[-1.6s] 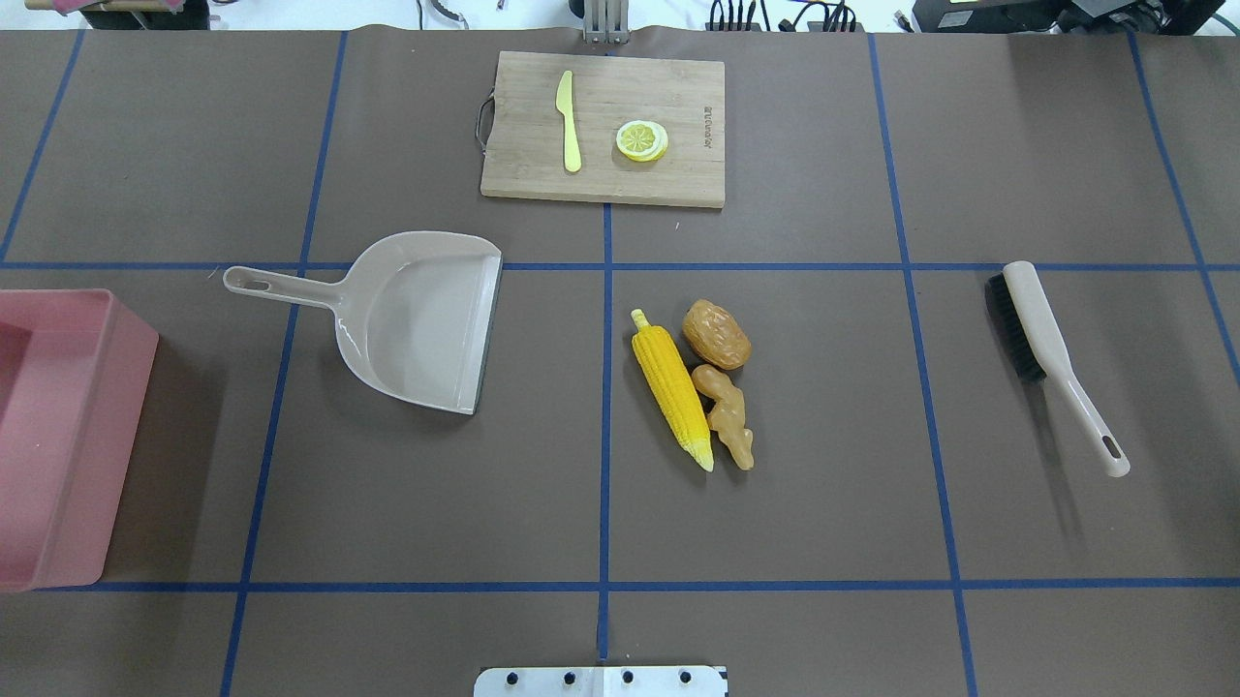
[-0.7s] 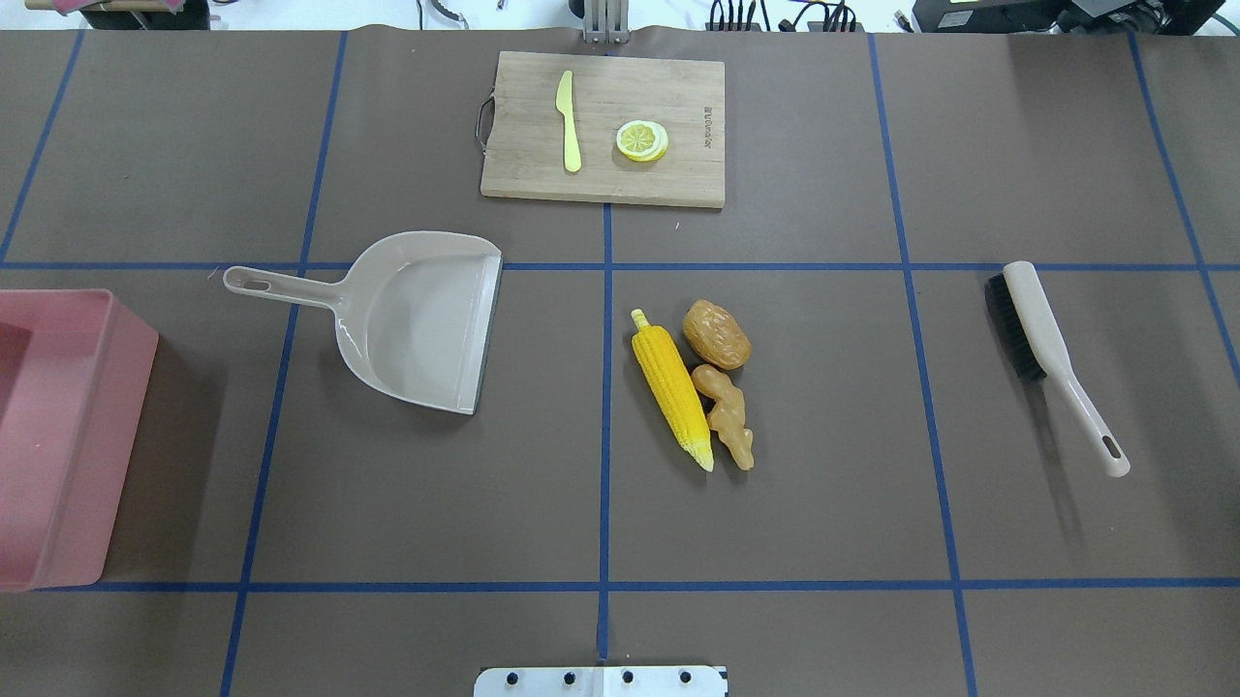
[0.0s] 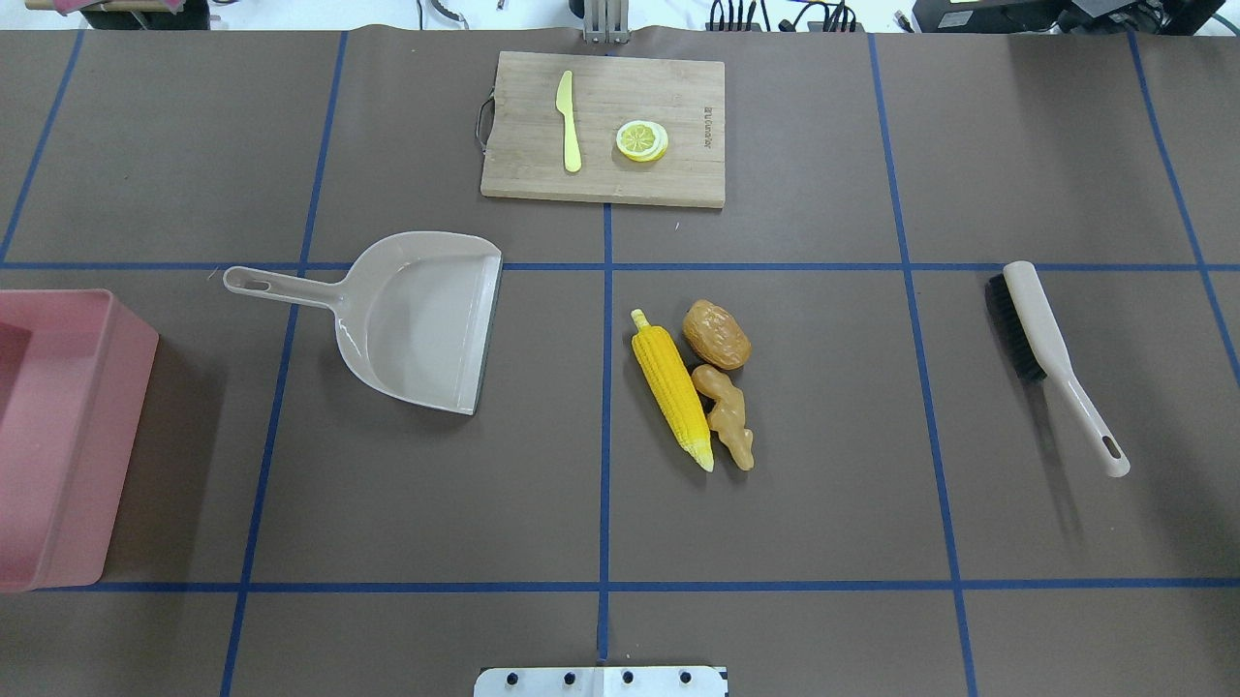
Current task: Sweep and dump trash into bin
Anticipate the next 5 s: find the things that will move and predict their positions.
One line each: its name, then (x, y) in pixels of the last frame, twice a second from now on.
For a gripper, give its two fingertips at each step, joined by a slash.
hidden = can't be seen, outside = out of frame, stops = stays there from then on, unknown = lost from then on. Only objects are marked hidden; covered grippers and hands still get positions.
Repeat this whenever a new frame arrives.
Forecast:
beige hand brush with black bristles: (1046, 352) (1046, 352) (1046, 352) (1046, 352) (1047, 351) (1048, 344) (1041, 325) (1001, 329) (908, 361) (849, 371) (825, 367)
robot's left gripper: outside outside outside outside outside/(9, 210) (75, 204)/(111, 274) (185, 215)/(198, 292) (258, 232)/(257, 304) (280, 260)/(274, 326) (307, 276)/(299, 339) (316, 309)/(313, 329)
robot's right gripper: outside (1135, 364)/(1219, 356) (1086, 403)/(1169, 396) (1064, 429)/(1143, 422) (1065, 444)/(1119, 439) (1066, 438)/(1088, 436) (1053, 417)/(1075, 415) (1017, 430)/(1038, 429) (907, 471)/(929, 470) (847, 470)/(868, 469) (814, 461)/(834, 463)

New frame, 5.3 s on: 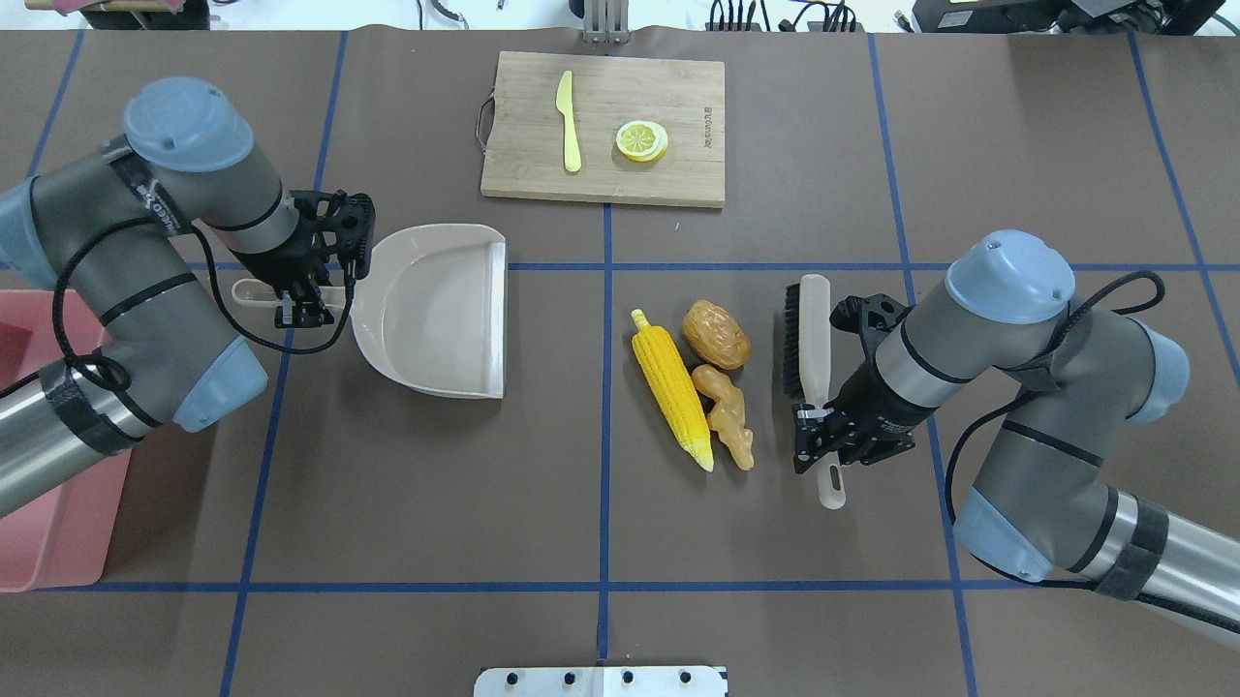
beige dustpan: (417, 308) (476, 315) (518, 343) (533, 362) (533, 371) stops
beige hand brush with black bristles: (812, 376) (786, 397) (763, 405) (748, 401) (734, 394) (722, 381) (711, 368) (700, 355) (732, 313) (767, 269) (752, 276)
yellow corn cob: (672, 389) (672, 389) (663, 392) (651, 399) stops
brown potato: (717, 335) (717, 335) (709, 333) (699, 331) (687, 327) (681, 324) (675, 321) stops
tan ginger root: (727, 414) (727, 414) (716, 414) (703, 416) (691, 418) (687, 416) stops
robot's left gripper: (329, 314)/(329, 314) (383, 299)/(383, 299) (431, 343)/(431, 343) (446, 358)/(446, 358) (448, 365)/(448, 365) (449, 373)/(449, 373) (446, 380)/(446, 380) (438, 383)/(438, 383) (431, 381)/(431, 381) (441, 376)/(441, 376) (440, 374)/(440, 374)
robot's right gripper: (800, 467)/(819, 470) (773, 496)/(793, 498) (747, 498)/(768, 501) (733, 495)/(753, 498) (718, 487)/(738, 490) (705, 479)/(726, 482) (683, 454)/(704, 458) (675, 447)/(696, 451) (708, 392)/(728, 398) (740, 372)/(760, 378) (718, 380)/(737, 384)

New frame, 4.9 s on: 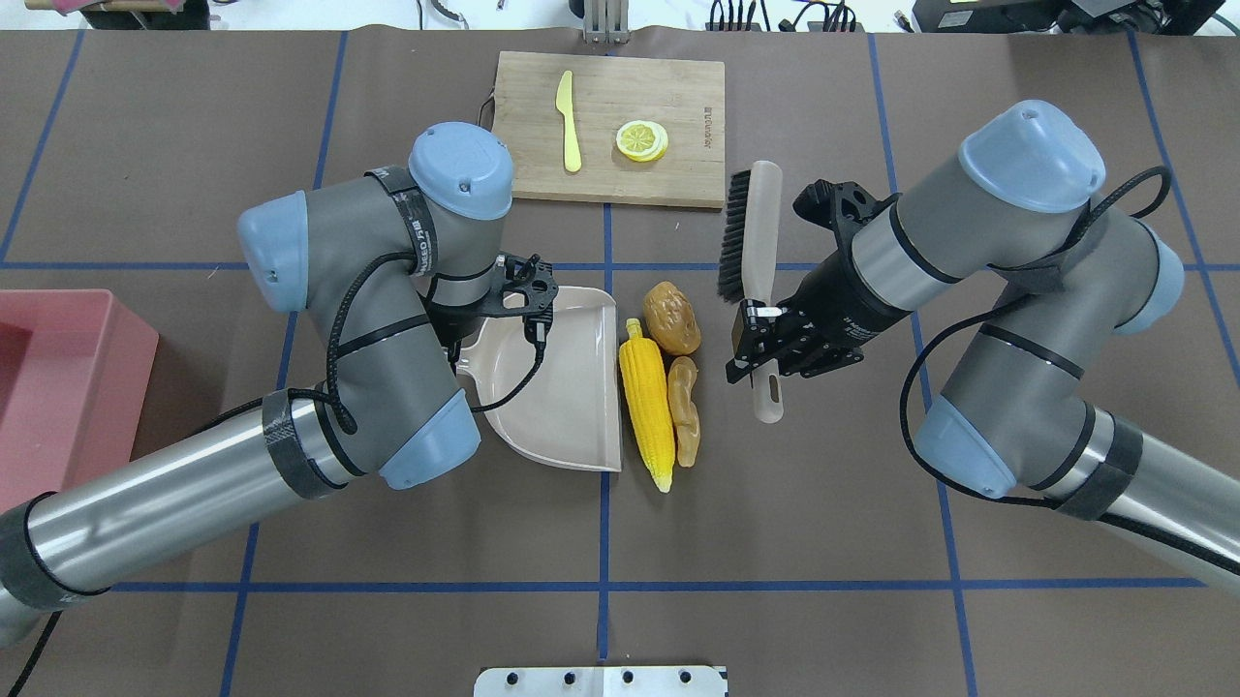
beige hand brush with black bristles: (754, 271) (743, 298) (751, 344) (750, 394) (707, 420) (655, 410) (629, 396) (618, 379) (640, 356) (680, 328) (720, 300)
yellow corn cob: (647, 403) (647, 403) (647, 403) (647, 403) (625, 402) (580, 402) (566, 397) (576, 385) (577, 384) (573, 388) (569, 392)
brown potato: (670, 318) (670, 318) (670, 318) (670, 318) (656, 315) (642, 307) stops
tan ginger root: (684, 410) (684, 410) (684, 410) (684, 410) (660, 407) (613, 398) (590, 374) (585, 339) (583, 327) stops
robot's right gripper: (722, 379)/(742, 383) (727, 399)/(744, 402) (749, 457)/(765, 459) (752, 497)/(766, 498) (711, 523)/(725, 523) (630, 503)/(645, 504) (578, 489)/(596, 491) (589, 478)/(606, 481) (602, 465)/(621, 469) (700, 390)/(716, 394) (749, 387)/(762, 388)

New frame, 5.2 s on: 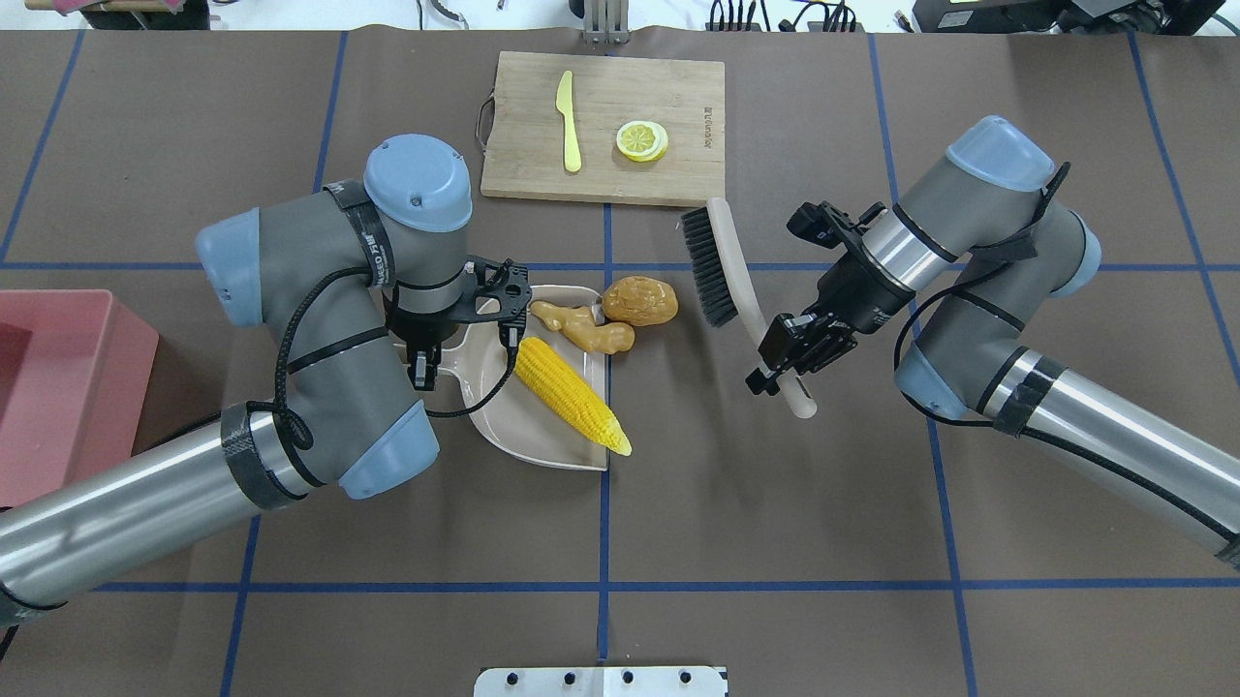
beige dustpan: (517, 374) (517, 374) (517, 373) (516, 369) (521, 358) (528, 346) (537, 331) (535, 305) (463, 244) (363, 214) (237, 223)
beige hand brush with black bristles: (734, 290) (716, 323) (684, 345) (644, 369) (624, 385) (621, 389) (628, 368) (658, 314) (773, 237) (899, 243) (983, 302)
yellow corn cob: (568, 393) (568, 393) (566, 392) (557, 398) (548, 398) (552, 384) (563, 369) (566, 344) (505, 287) (413, 262) (293, 276)
brown potato: (639, 302) (636, 303) (611, 307) (579, 312) (562, 310) (562, 299) (565, 284) (557, 256) (477, 195) (375, 163) (252, 171)
tan ginger root: (583, 327) (582, 328) (575, 335) (558, 350) (544, 353) (547, 340) (555, 325) (552, 297) (479, 239) (381, 211) (258, 222)
robot's left gripper: (429, 375)/(429, 375) (429, 374)/(429, 374) (428, 374)/(428, 374) (427, 371)/(427, 371) (433, 363)/(433, 363) (446, 353)/(446, 353) (458, 346)/(458, 346) (455, 330)/(455, 330) (389, 286)/(389, 286) (279, 267)/(279, 267) (135, 282)/(135, 282)
robot's right gripper: (749, 393)/(762, 393) (734, 418)/(747, 417) (700, 440)/(714, 439) (652, 467)/(667, 467) (615, 498)/(631, 497) (602, 509)/(619, 508) (606, 482)/(624, 482) (650, 416)/(667, 418) (755, 332)/(771, 338) (881, 338)/(896, 347) (965, 398)/(980, 408)

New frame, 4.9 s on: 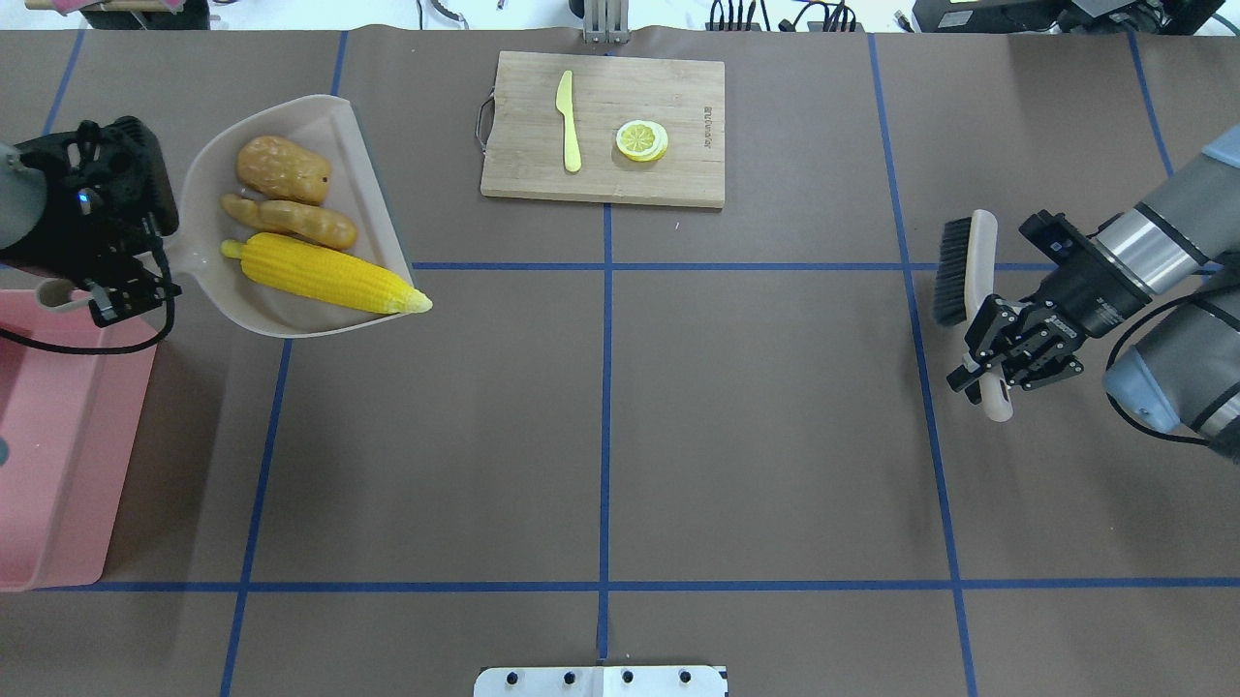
beige dustpan: (269, 223) (115, 226) (21, 247) (2, 300) hidden hidden hidden hidden hidden hidden hidden
beige hand brush with black bristles: (973, 296) (1022, 321) (1047, 321) (1058, 337) (1057, 345) stops
yellow corn cob: (325, 275) (165, 284) (48, 305) (2, 335) hidden hidden hidden hidden hidden hidden (41, 412)
brown potato: (285, 170) (126, 176) (17, 196) hidden hidden hidden hidden hidden hidden hidden (62, 350)
tan ginger root: (291, 221) (133, 230) (25, 248) hidden hidden hidden hidden hidden hidden hidden (3, 485)
robot's left gripper: (167, 280)/(167, 280) outside outside outside outside outside outside outside outside outside outside
robot's right gripper: (951, 388)/(966, 398) (997, 408)/(1012, 419) (1018, 401)/(1034, 413) (1023, 412)/(1039, 425) (1013, 424)/(1030, 436) (1003, 420)/(1032, 441) (998, 413)/(1041, 443) (1005, 394)/(1063, 437) (1067, 324)/(1118, 376) (1155, 253)/(1197, 315) (1193, 215)/(1231, 276)

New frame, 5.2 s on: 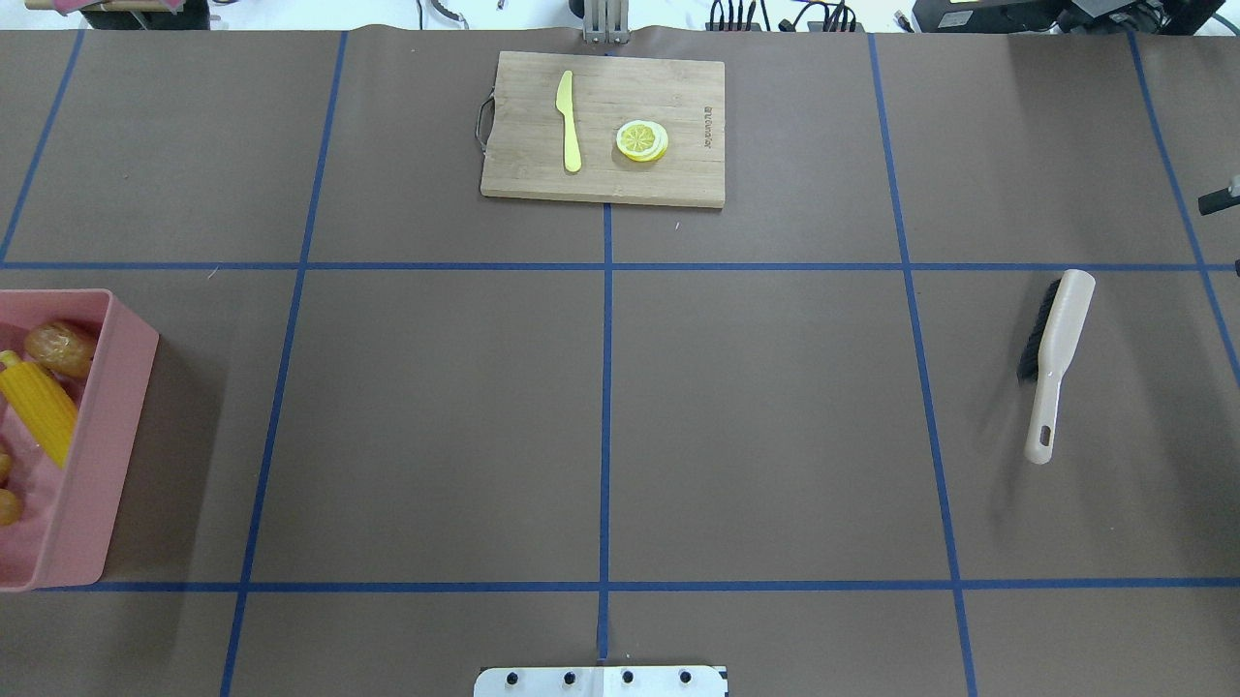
beige dustpan: hidden hidden hidden hidden (113, 196) (256, 294) (336, 375) (381, 399) (426, 423) (452, 436) (464, 441)
robot's left gripper: outside outside outside outside outside (167, 338)/(167, 338) (225, 405)/(225, 405) (247, 425)/(247, 425) (320, 432)/(320, 432) (369, 444)/(369, 444) (390, 429)/(384, 463)
robot's right gripper: (1200, 210)/(1234, 267) (1206, 225)/(1237, 249) (1188, 234)/(1225, 244) (1211, 252)/outside outside outside outside outside outside outside outside

